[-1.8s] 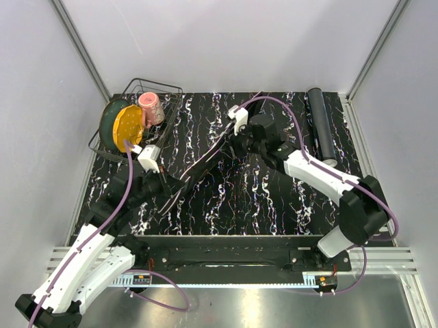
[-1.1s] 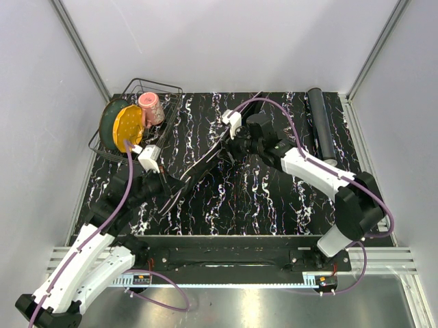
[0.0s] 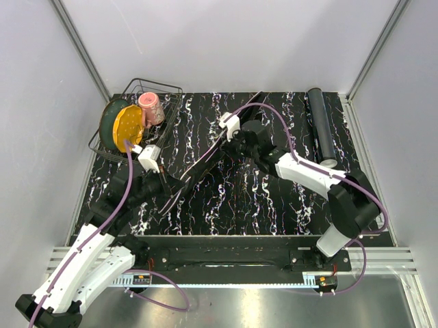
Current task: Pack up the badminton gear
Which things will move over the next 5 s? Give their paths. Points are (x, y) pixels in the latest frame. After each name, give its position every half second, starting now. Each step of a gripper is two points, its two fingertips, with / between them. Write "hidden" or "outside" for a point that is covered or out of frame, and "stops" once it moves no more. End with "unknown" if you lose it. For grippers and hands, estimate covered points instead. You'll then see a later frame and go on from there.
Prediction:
left gripper: (186, 182)/(184, 186) (186, 182)/(184, 186) (187, 182)/(185, 187) (197, 170)/(187, 185) (219, 153)/(213, 165) (219, 153)/(214, 160) (218, 154)/(214, 160) stops
right gripper: (221, 146)/(227, 153) (228, 135)/(235, 148) (231, 137)/(237, 146) (225, 142)/(229, 147) (228, 144)/(231, 148) (230, 144)/(234, 149) (223, 143)/(230, 151) (220, 147)/(226, 155) (219, 148)/(224, 155) (221, 149)/(224, 154) (224, 148)/(226, 153)

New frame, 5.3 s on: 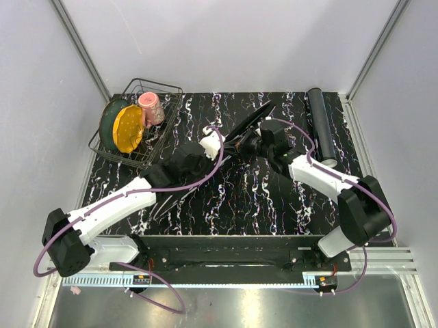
right gripper: (226, 146)/(229, 152) (224, 145)/(226, 150) (232, 137)/(235, 143) (272, 116)/(276, 126) (255, 129)/(255, 141) (238, 136)/(241, 150) (228, 138)/(236, 152) (225, 139)/(232, 152) (224, 139)/(230, 149) (227, 136)/(231, 144) (253, 124)/(256, 129)

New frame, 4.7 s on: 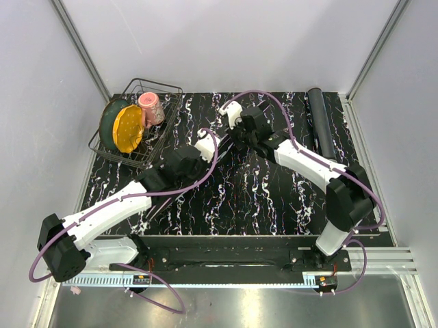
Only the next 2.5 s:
black badminton racket bag: (207, 163) (207, 163) (208, 161) (212, 159) (218, 163) (220, 168)
left gripper: (214, 159)/(209, 163) (214, 159)/(209, 163) (212, 158)/(208, 163) (224, 153)/(220, 159) (235, 153)/(229, 169) (236, 150)/(233, 174)
right gripper: (228, 135)/(232, 142) (266, 118)/(269, 122) (274, 105)/(276, 109) (287, 104)/(286, 117) (299, 113)/(296, 129) (302, 126)/(301, 140)

